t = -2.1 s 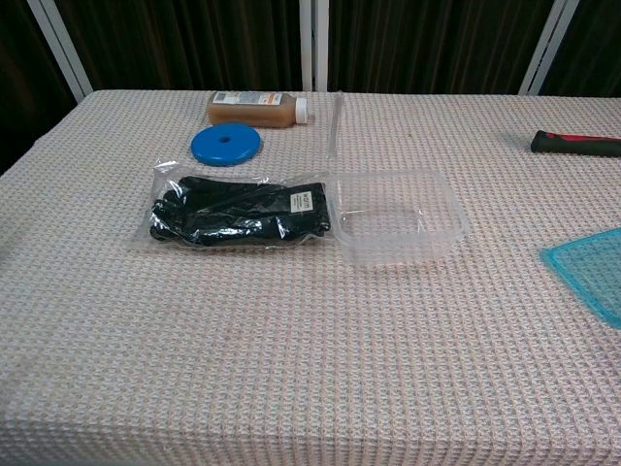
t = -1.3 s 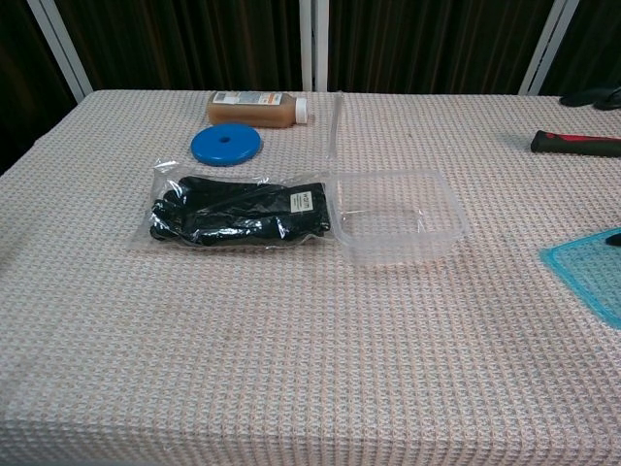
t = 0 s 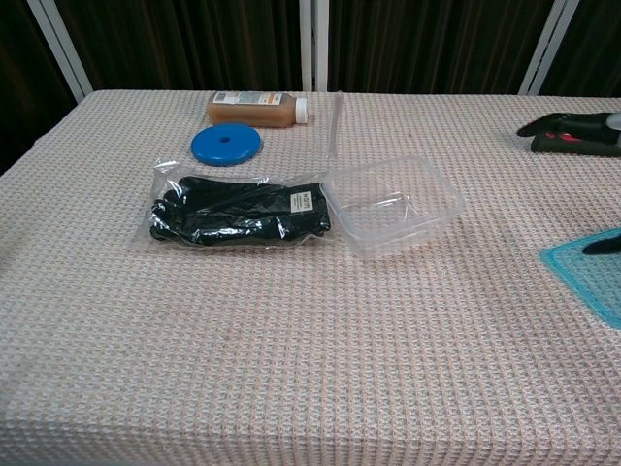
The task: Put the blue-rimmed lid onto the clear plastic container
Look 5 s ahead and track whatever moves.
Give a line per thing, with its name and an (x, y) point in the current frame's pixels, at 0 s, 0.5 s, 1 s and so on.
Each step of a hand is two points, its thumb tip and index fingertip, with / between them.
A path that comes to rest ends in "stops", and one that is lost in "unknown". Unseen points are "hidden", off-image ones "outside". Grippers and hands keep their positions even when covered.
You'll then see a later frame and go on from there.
blue-rimmed lid: (619, 273) (619, 273) (608, 267) (577, 250) (569, 250) (570, 245) (567, 205) (487, 156) (407, 178) (399, 188) (395, 192)
right robot hand: (583, 251)/(517, 133) (619, 312)/(611, 198) (619, 313)/(573, 203) (606, 294)/(532, 198) (601, 293)/(528, 203) (595, 291)/(523, 195) (593, 254)/(521, 149) (517, 202)/(432, 102) (435, 219)/(354, 133) (426, 228)/(349, 144) (422, 232)/(345, 150)

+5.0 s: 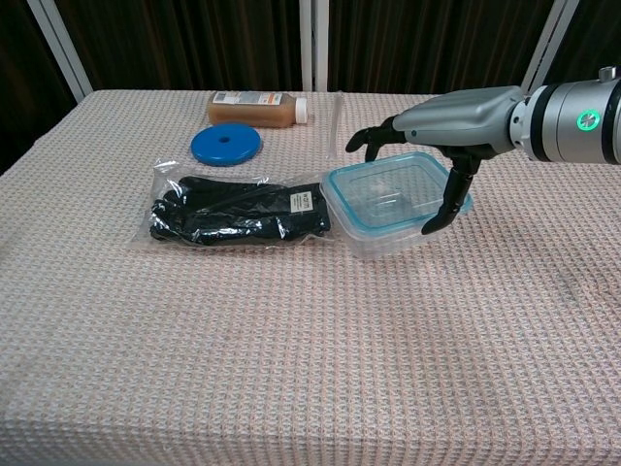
right robot hand: (422, 232)/(345, 149) (416, 233)/(341, 151) (416, 235)/(341, 153) (439, 235)/(358, 143) (456, 260)/(365, 155) (450, 282)/(354, 174) (446, 270)/(353, 162) (415, 255)/(329, 157) (398, 262)/(316, 172) (397, 268)/(316, 179) (428, 259)/(348, 160)

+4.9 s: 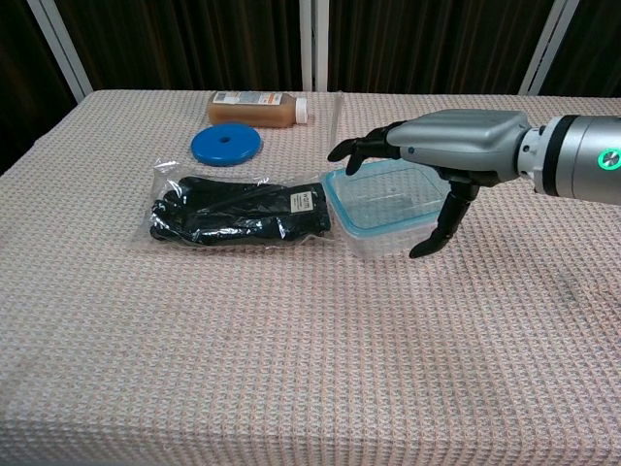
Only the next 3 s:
right robot hand: (409, 255)/(328, 158) (480, 271)/(402, 165) (478, 275)/(401, 168) (489, 283)/(410, 174) (494, 288)/(415, 177) (554, 237)/(490, 111) (612, 186)/(563, 45)

